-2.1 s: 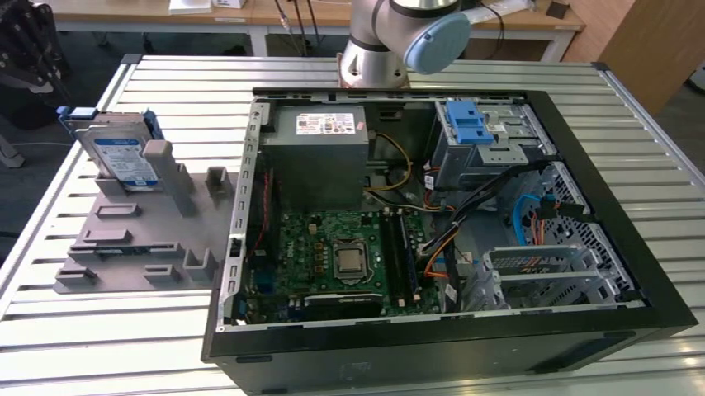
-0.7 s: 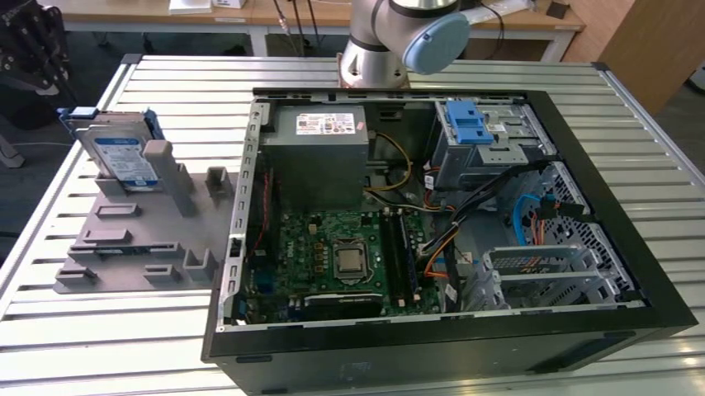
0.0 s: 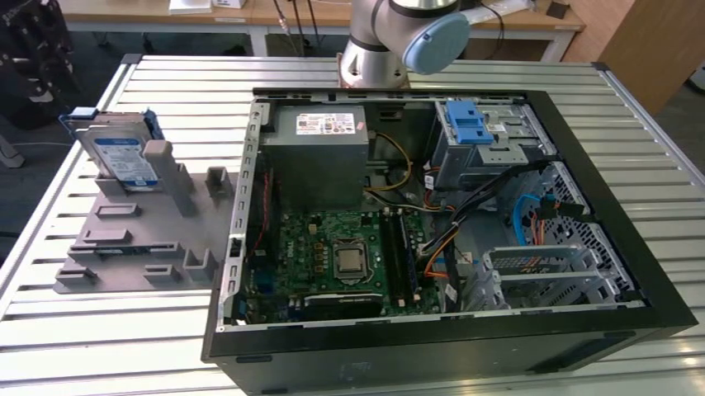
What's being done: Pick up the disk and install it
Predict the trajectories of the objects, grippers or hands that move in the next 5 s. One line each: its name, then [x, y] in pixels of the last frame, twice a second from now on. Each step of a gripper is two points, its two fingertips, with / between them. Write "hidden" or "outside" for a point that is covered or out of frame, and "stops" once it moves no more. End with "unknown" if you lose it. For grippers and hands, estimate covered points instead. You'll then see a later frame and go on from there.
gripper: [81, 103]/[72, 118] [84, 99]/[69, 122] [85, 97]/[68, 125] [86, 99]/[69, 127] [87, 100]/[71, 128] [88, 101]/[71, 129] [89, 102]/[72, 130] stops

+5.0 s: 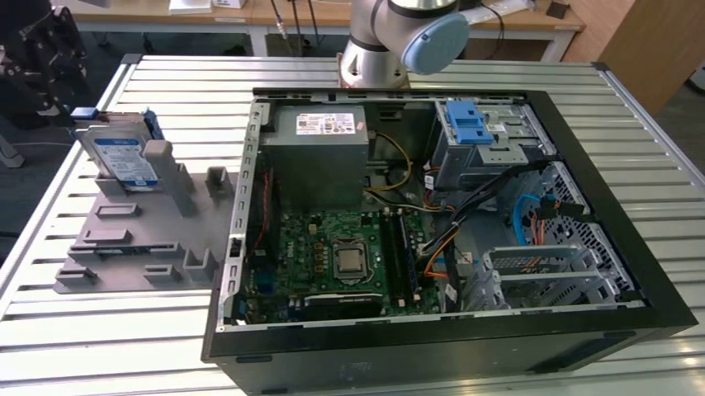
gripper: [94, 104]/[77, 131] [96, 107]/[79, 134] [98, 110]/[82, 138] [100, 114]/[85, 141] [101, 121]/[90, 144] [103, 124]/[92, 147] stops

